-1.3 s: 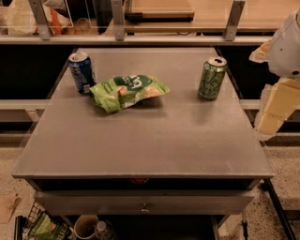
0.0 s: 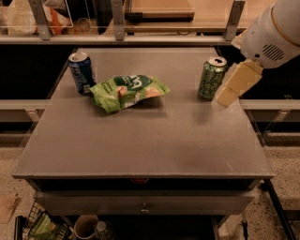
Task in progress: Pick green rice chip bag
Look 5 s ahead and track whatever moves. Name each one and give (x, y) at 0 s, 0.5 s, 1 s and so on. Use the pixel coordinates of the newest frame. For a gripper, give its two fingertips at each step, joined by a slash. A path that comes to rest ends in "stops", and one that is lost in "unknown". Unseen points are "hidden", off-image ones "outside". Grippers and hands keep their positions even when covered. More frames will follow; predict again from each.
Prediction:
green rice chip bag: (127, 92) (127, 92) (127, 92) (127, 92) (127, 92) (127, 92) (127, 92) (127, 92) (127, 92) (121, 96) (118, 97)
robot gripper: (217, 107)/(233, 42) (188, 94)/(213, 35) (177, 90)/(203, 33) (171, 95)/(194, 36) (160, 105)/(177, 47) (153, 107)/(168, 52) (141, 108)/(157, 60) (136, 110)/(154, 64) (133, 113)/(150, 69) (131, 110)/(142, 82) (130, 107)/(138, 89)

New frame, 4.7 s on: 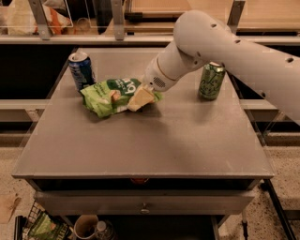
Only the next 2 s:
green rice chip bag: (119, 97) (118, 98) (123, 94) (128, 84) (132, 74)
robot gripper: (131, 108)/(139, 86) (130, 106)/(137, 90) (135, 98)/(141, 85) (142, 86)/(148, 73) (147, 74)/(153, 61)

